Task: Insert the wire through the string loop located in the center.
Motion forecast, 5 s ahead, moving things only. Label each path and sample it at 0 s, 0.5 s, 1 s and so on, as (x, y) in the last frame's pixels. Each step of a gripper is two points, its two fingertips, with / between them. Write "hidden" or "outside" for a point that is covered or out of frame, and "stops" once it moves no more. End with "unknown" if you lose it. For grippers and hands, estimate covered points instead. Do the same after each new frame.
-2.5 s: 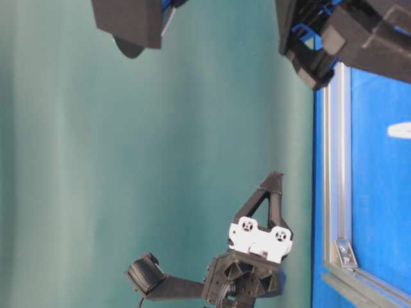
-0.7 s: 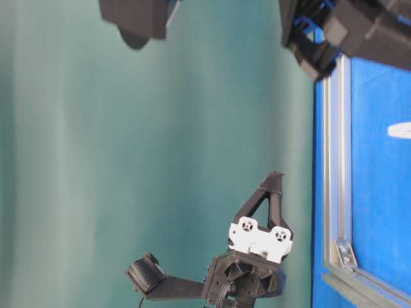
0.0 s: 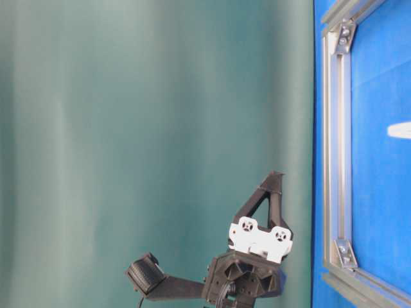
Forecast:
black USB wire: hidden hidden (404, 71) (404, 70) (404, 70) (404, 70) (404, 70) (405, 81) (408, 138) (409, 164) (409, 167)
right gripper: outside outside (405, 13)/(398, 16) (405, 13)/(398, 16) (405, 13)/(398, 16) (405, 13)/(398, 15) (405, 13)/(398, 15) (405, 24)/(399, 27) (409, 83)/(405, 86) (410, 110)/(408, 112) (410, 112)/(408, 115)

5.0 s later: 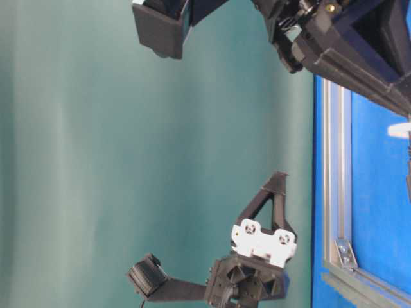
left gripper: (284, 174)/(281, 173) (319, 165)/(314, 163) (365, 176)/(356, 173) (368, 170)/(357, 167) (380, 172)/(353, 166) (386, 172)/(354, 166) (405, 178)/(389, 165) (410, 182)/(402, 167) (410, 183)/(403, 167) (410, 185)/(404, 171) (410, 196)/(409, 187)

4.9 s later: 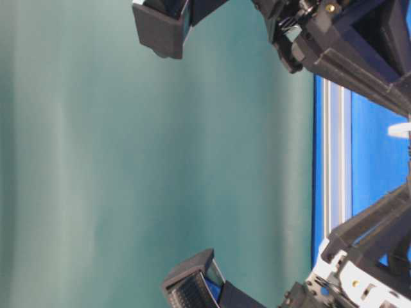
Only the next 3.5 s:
black USB wire: (409, 167) (408, 166) (408, 154) (408, 202) (401, 236) (400, 265) hidden hidden
left gripper: (410, 196)/(409, 185) (410, 196)/(407, 192) (410, 196)/(407, 192) (410, 205)/(409, 202) outside outside outside outside
right gripper: (410, 112)/(408, 115) (410, 112)/(407, 115) (410, 70)/(398, 117) (410, 67)/(398, 115) (410, 78)/(388, 116) (410, 86)/(380, 118) (410, 84)/(382, 117) (410, 82)/(384, 116)

